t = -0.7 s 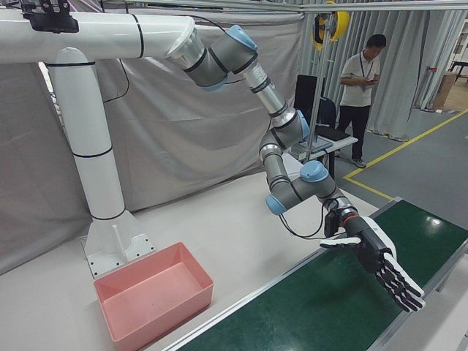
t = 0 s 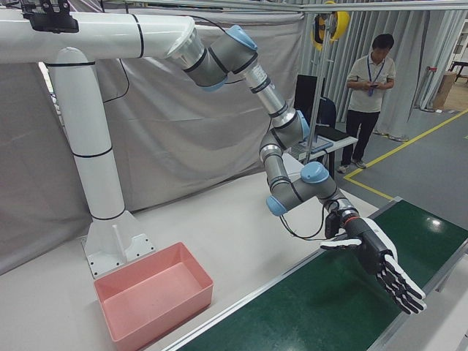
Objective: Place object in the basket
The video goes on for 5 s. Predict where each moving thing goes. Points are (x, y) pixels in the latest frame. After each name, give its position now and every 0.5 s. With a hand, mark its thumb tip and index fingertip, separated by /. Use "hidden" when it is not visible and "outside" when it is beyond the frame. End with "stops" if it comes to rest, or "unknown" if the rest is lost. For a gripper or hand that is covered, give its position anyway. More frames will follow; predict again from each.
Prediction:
yellow-capped drink bottle: hidden hidden hidden hidden hidden hidden hidden hidden (246, 350) (264, 337) (286, 320)
five-fingered robot hand: (321, 246)/(424, 296) (320, 247)/(423, 297) (320, 247)/(422, 298) (319, 248)/(422, 299) (318, 247)/(422, 299) (317, 247)/(421, 300) (314, 249)/(419, 303) (310, 253)/(415, 307) (306, 258)/(411, 312) (299, 263)/(396, 322) (293, 264)/(390, 327)

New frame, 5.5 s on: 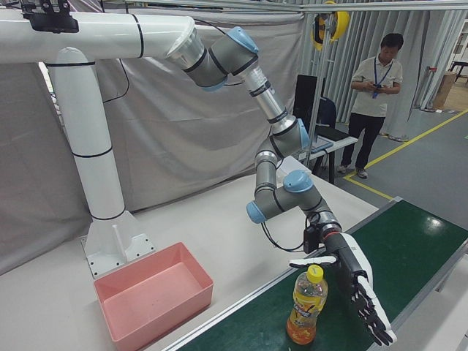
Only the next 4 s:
yellow-capped drink bottle: (307, 305) (325, 293) (329, 285) (306, 277) (261, 270) (201, 268) (163, 263) (141, 255) (142, 241)
five-fingered robot hand: (290, 264)/(388, 328) (288, 266)/(372, 328) (306, 274)/(343, 290) (288, 270)/(301, 268) (240, 258)/(250, 259) (181, 253)/(184, 258) (147, 244)/(143, 254) (129, 232)/(118, 248) (130, 208)/(118, 233)

